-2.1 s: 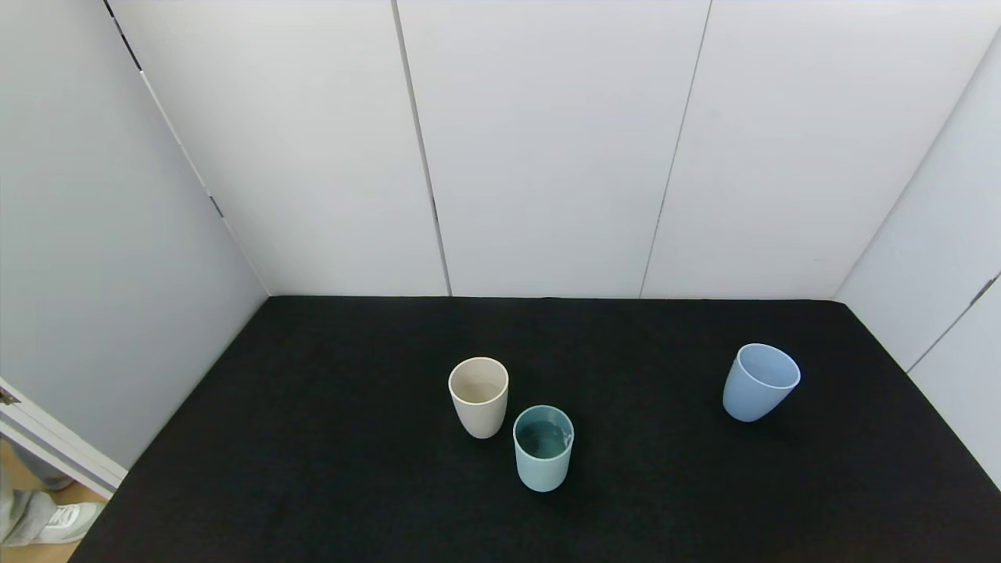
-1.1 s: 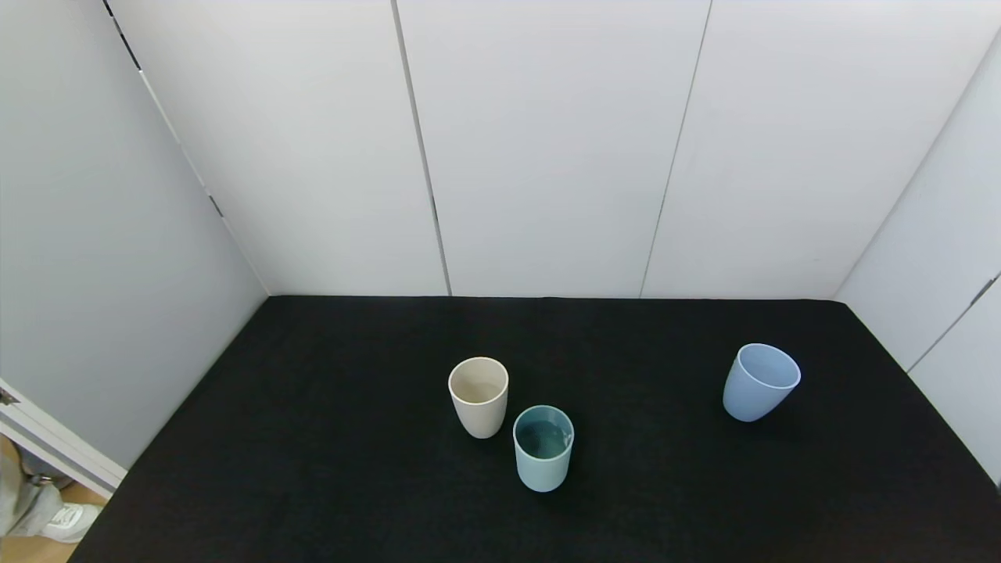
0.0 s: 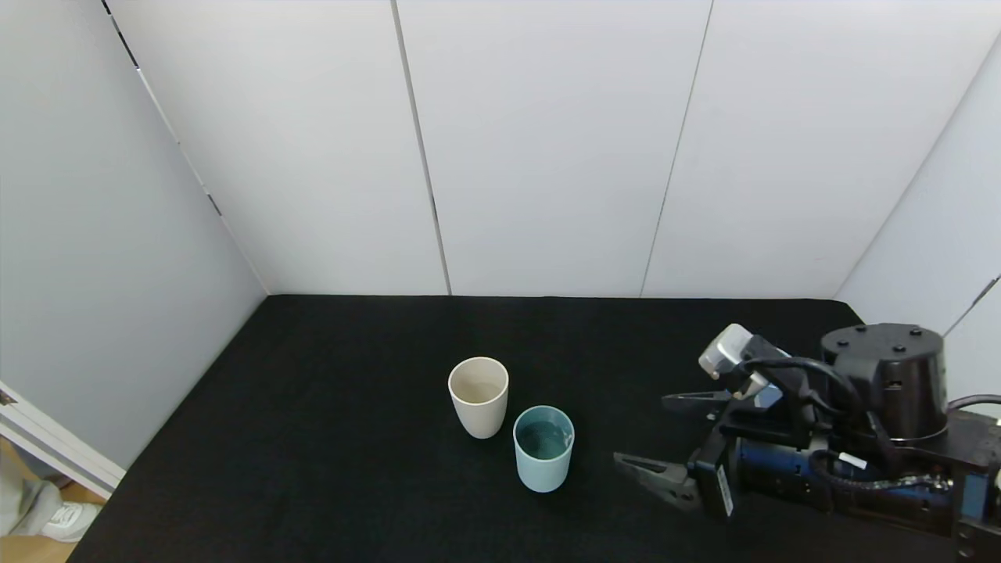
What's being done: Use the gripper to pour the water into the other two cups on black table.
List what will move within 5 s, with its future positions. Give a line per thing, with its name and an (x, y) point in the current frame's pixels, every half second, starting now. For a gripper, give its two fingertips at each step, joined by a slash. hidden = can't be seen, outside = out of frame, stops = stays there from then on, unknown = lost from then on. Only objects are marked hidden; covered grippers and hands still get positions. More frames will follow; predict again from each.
teal cup: (543, 447) (543, 447) (543, 447) (543, 447) (543, 447) (543, 447) (543, 446) (542, 446) (545, 438) (568, 415) (619, 385)
robot's right gripper: (634, 452)/(679, 397) (581, 486)/(624, 429) (560, 498)/(602, 442) (538, 490)/(581, 438) (523, 483)/(566, 432) (513, 472)/(556, 422) (510, 468)/(555, 420) (515, 460)/(548, 426) (515, 457)/(547, 423) (531, 431)/(564, 399) (573, 401)/(607, 372)

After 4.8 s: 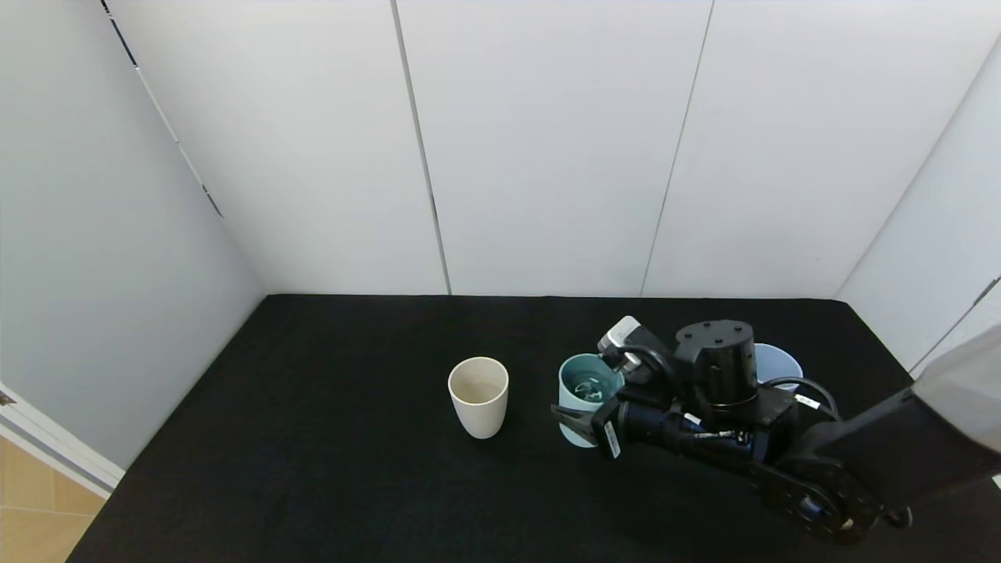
teal cup: (590, 399) (659, 364) (714, 331) (767, 307) (809, 317) (851, 327) (866, 332) (857, 333) (848, 334) stops
robot's right gripper: (553, 413)/(586, 383) (618, 380)/(652, 351) (665, 345)/(703, 319) (722, 307)/(763, 285) (794, 301)/(841, 282) (829, 323)/(876, 300) (829, 345)/(871, 318) (824, 361)/(860, 329) (825, 359)/(859, 324) (815, 359)/(845, 319) (820, 356)/(846, 314)

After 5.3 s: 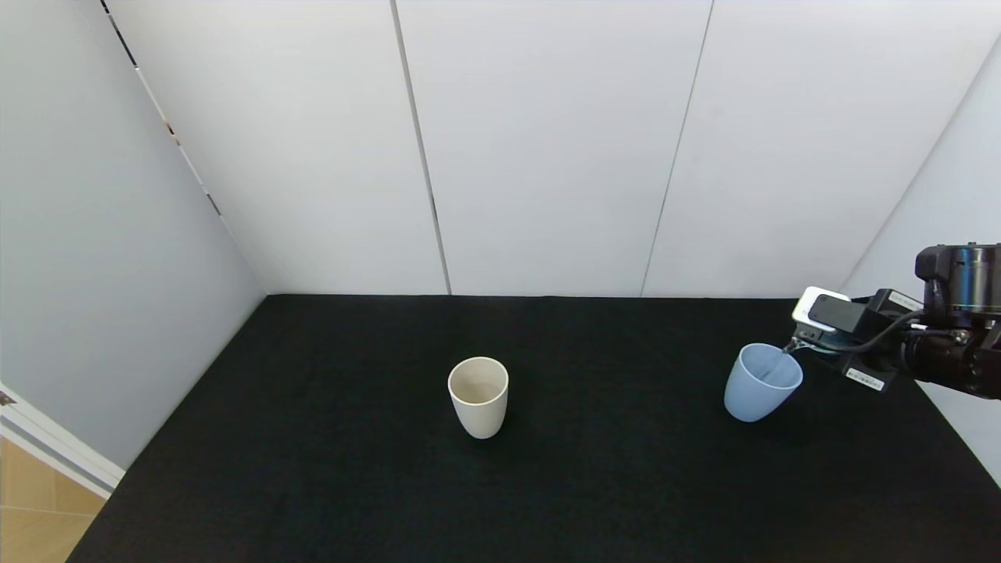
teal cup: (841, 332) (840, 328) (837, 330) (828, 337) (817, 327) (769, 306) (687, 300) (607, 307) (547, 327) (530, 341) (528, 342)
robot's right gripper: (821, 352)/(846, 308) (823, 346)/(847, 301) (823, 348)/(847, 303) (808, 352)/(839, 312) (796, 355)/(834, 322) (745, 315)/(787, 283) (661, 305)/(703, 273) (578, 319)/(620, 283) (519, 344)/(558, 306) (519, 361)/(552, 320) (522, 359)/(549, 316)

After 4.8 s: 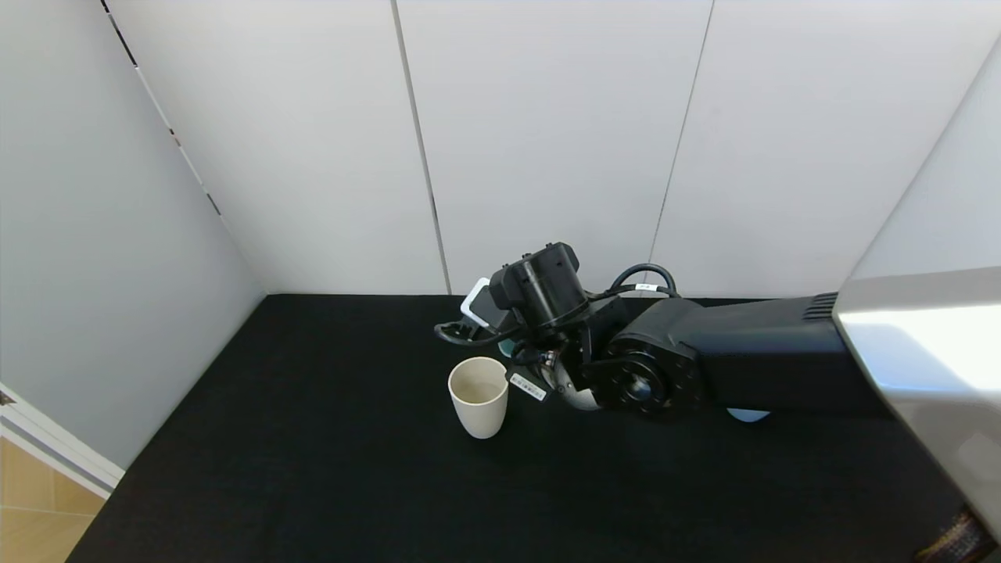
robot's right gripper: (521, 359)/(551, 317) (523, 360)/(548, 316) (515, 365)/(536, 319) (515, 369)/(531, 322) (521, 370)/(534, 322) (521, 370)/(531, 321) (527, 366)/(534, 317) (527, 367)/(532, 317) (527, 366)/(532, 316) (523, 364)/(530, 315) (513, 360)/(523, 311)

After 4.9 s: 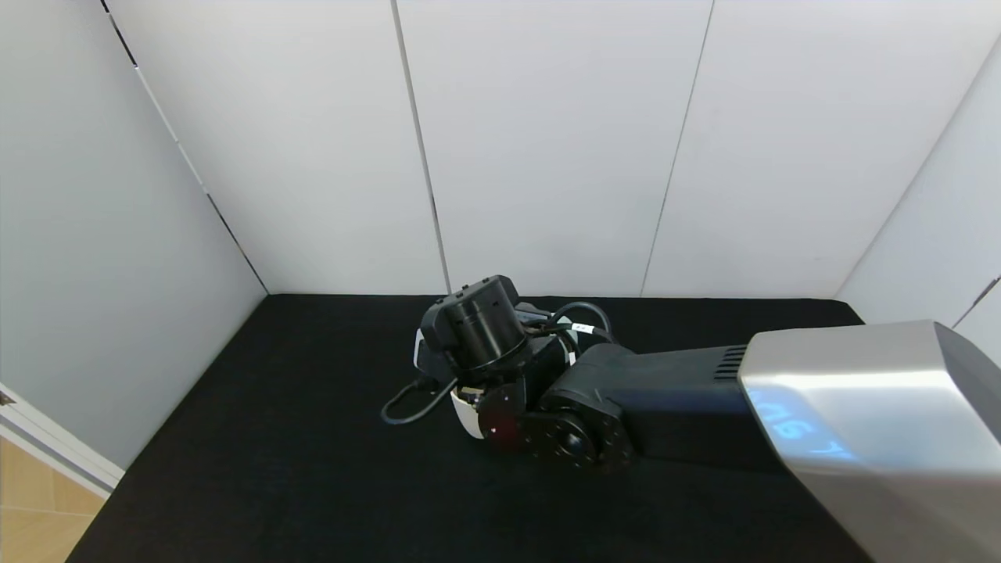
teal cup: (515, 347) (507, 347) (507, 343) (550, 364) (641, 358) (696, 364) (727, 377) (714, 402) (700, 424) (690, 436) (690, 439)
robot's right gripper: (514, 359)/(524, 310) (503, 360)/(522, 314) (503, 350)/(535, 309) (542, 365)/(586, 331) (609, 365)/(659, 339) (670, 362)/(720, 348) (693, 373)/(740, 361) (675, 400)/(721, 387) (666, 422)/(710, 409) (658, 433)/(702, 419) (658, 438)/(701, 424)

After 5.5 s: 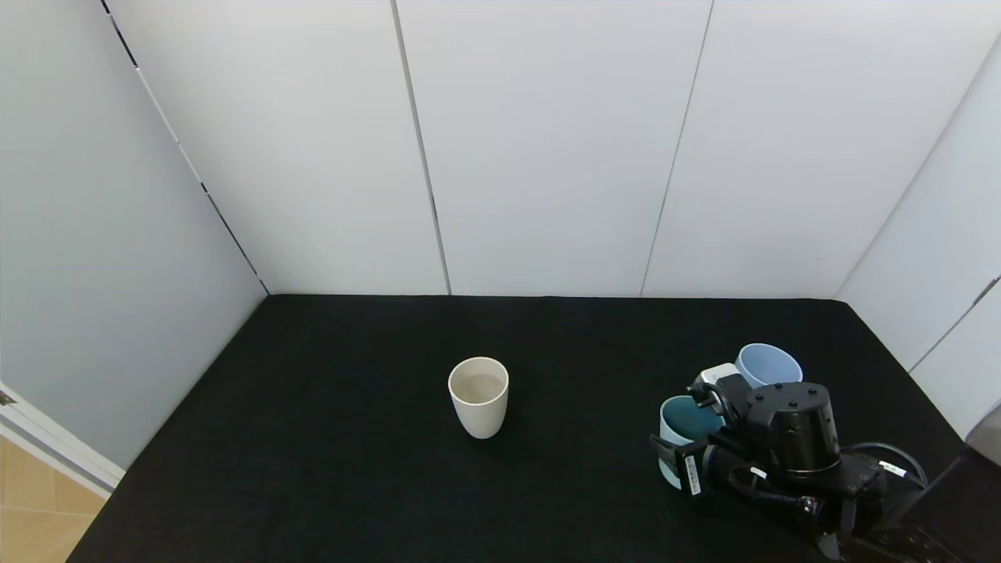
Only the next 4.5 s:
robot's right gripper: (658, 440)/(701, 425) (653, 442)/(706, 424) (650, 436)/(708, 417) (664, 411)/(727, 391) (720, 412)/(795, 388) (814, 434)/(906, 411) (934, 521)/outside outside outside outside

